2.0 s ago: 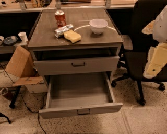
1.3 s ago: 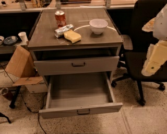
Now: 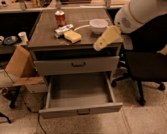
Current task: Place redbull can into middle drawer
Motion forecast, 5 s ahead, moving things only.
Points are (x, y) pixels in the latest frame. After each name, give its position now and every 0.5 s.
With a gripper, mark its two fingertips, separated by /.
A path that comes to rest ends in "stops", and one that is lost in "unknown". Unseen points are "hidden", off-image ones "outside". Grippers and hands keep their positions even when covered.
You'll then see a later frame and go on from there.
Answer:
robot gripper: (96, 48)/(107, 28) (85, 39)/(95, 24) (78, 35)/(87, 23) (67, 34)/(75, 23) (55, 33)/(64, 24) (54, 30)/(63, 23) (53, 28)/(62, 22) (51, 26)/(61, 21) (47, 26)/(59, 21) (47, 27)/(60, 23) (49, 30)/(62, 26)

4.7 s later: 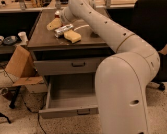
silver Red Bull can: (64, 31) (64, 31) (63, 31) (63, 31) (62, 32) (64, 30) (68, 27) (72, 25) (80, 29) (88, 44) (93, 64)
robot gripper: (48, 28)/(61, 24) (50, 31)/(62, 27) (51, 32)/(62, 29) (51, 33)/(62, 31) (52, 35)/(61, 32) (55, 33)/(63, 31) (58, 29)/(66, 28) (63, 27)/(69, 28) (70, 30)/(76, 31) (79, 45)/(85, 45) (85, 64)/(90, 65)

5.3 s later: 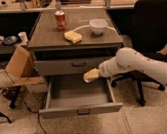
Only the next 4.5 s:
silver Red Bull can: (92, 77) (87, 85) (83, 89) (81, 89) (78, 88) (75, 88) (74, 89) (75, 90) (76, 92) (77, 93)
robot gripper: (84, 77)/(89, 79) (80, 85)/(85, 86) (76, 89)/(81, 90) (74, 89)/(79, 90) (71, 89)/(76, 90) (68, 89)/(73, 90) (67, 90)/(72, 90) (68, 91)/(73, 92) (69, 93)/(74, 93) (70, 94)/(76, 94)

